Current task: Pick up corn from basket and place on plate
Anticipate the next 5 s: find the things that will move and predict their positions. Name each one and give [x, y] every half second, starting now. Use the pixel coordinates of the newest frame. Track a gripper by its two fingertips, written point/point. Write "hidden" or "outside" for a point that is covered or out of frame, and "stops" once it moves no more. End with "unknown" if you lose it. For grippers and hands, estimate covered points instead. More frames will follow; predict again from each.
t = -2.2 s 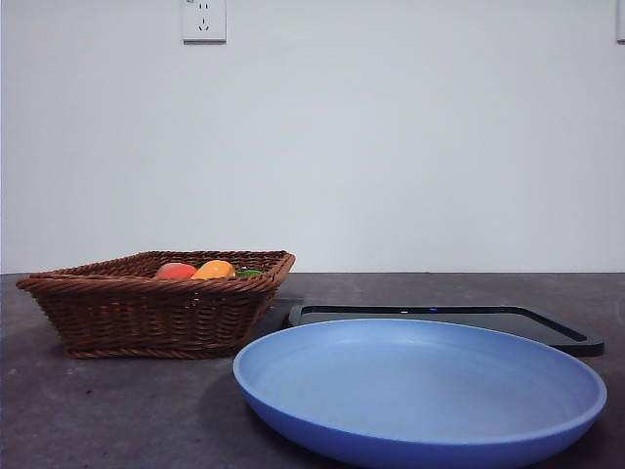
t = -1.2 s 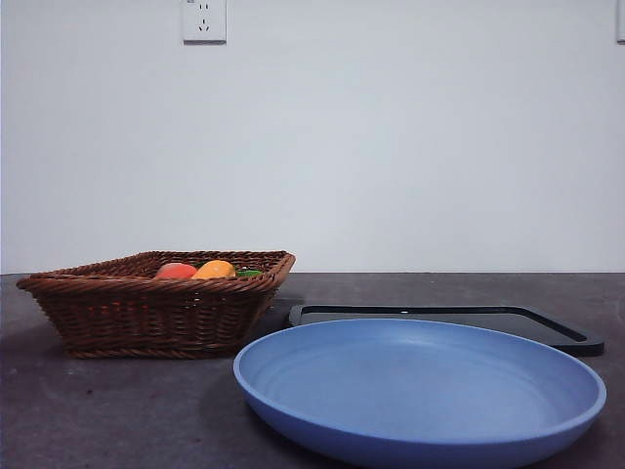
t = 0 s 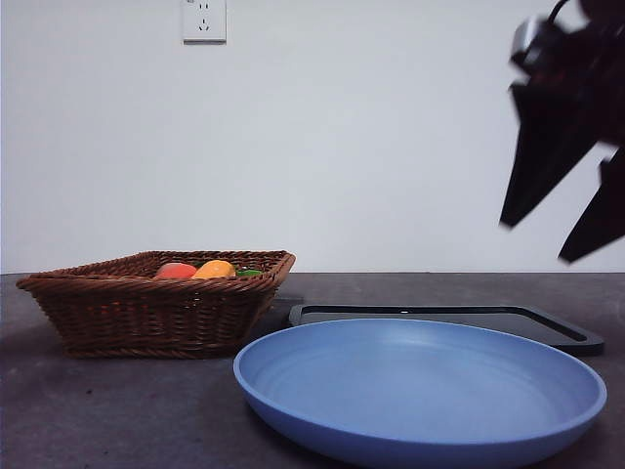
blue plate: [419, 392] [419, 392] [435, 328] [494, 173] [525, 103] [525, 103] [503, 137] [445, 211] [429, 226] [428, 222] [430, 247]
orange corn cob: [205, 285] [205, 285] [205, 285] [205, 285] [205, 285] [204, 286] [221, 218] [294, 97] [378, 179] [400, 195] [428, 229]
left gripper: outside outside outside [85, 156]/[147, 122] [173, 256]/[233, 248] [181, 299]/[232, 294] [199, 234]/[244, 225] [271, 121]/[322, 96] [351, 205]/[411, 187] [354, 209]/[426, 184] outside
right gripper: [505, 226]/[563, 260] [491, 359]/[535, 364] [536, 302]/[545, 304] [580, 192]/[590, 198] outside outside outside [546, 211]/[554, 213] [530, 226]/[538, 228] [529, 222]/[537, 226] [527, 247]/[535, 251]

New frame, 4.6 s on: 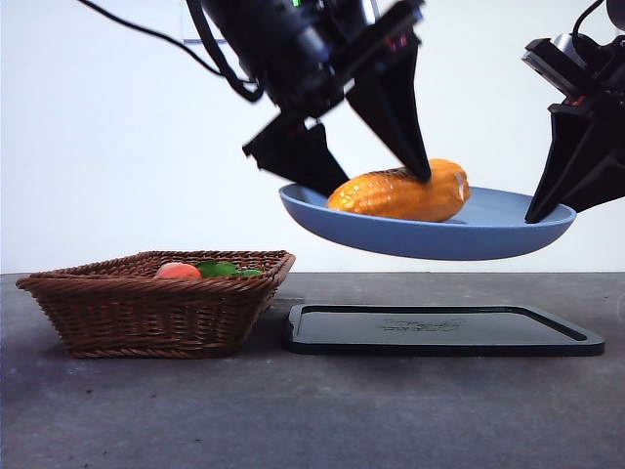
blue plate: [428, 221] [431, 251] [429, 284] [422, 308] stops
orange corn cob: [402, 194] [432, 235] [446, 275] [437, 299] stops
right gripper: [529, 222]/[537, 226] [527, 251]/[534, 255] [519, 283]/[527, 286] [504, 296]/[524, 307] [514, 194]/[552, 221] [558, 17]/[592, 48] [600, 38]/[607, 47] [581, 31]/[589, 40] [579, 30]/[587, 40] [573, 27]/[581, 37] [567, 24]/[575, 34]

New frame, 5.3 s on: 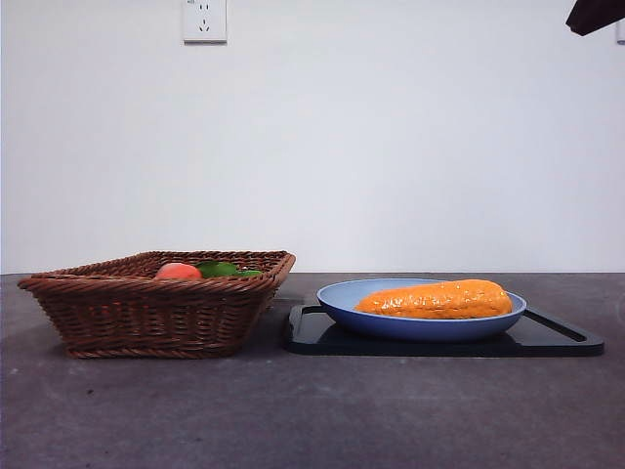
right gripper: [567, 23]/[575, 33] [562, 20]/[570, 30] [556, 16]/[564, 25] outside outside outside outside outside outside outside outside

